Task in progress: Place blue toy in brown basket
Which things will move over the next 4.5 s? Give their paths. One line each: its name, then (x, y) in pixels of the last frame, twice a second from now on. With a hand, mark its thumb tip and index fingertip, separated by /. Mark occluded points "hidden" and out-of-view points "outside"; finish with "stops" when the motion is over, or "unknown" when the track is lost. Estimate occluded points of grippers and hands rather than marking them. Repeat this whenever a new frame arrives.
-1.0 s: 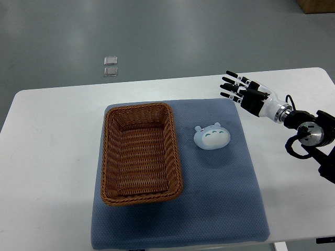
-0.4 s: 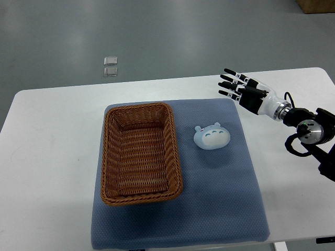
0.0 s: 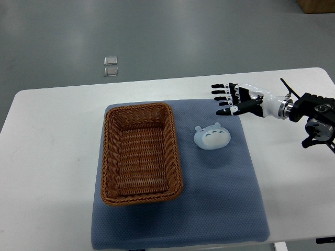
light blue plush toy: (212, 138) (212, 138) (212, 138) (212, 138) (210, 128) (171, 111) (153, 121) (143, 140) (134, 154) (131, 153)
black and white robot hand: (217, 113)/(212, 86) (217, 134)/(201, 105) (217, 145)/(198, 118) (217, 147)/(199, 126) (213, 131)/(201, 117) (174, 112)/(164, 97) (159, 121)/(144, 101) (151, 136)/(131, 111) (151, 137)/(130, 107) (167, 104)/(155, 73)

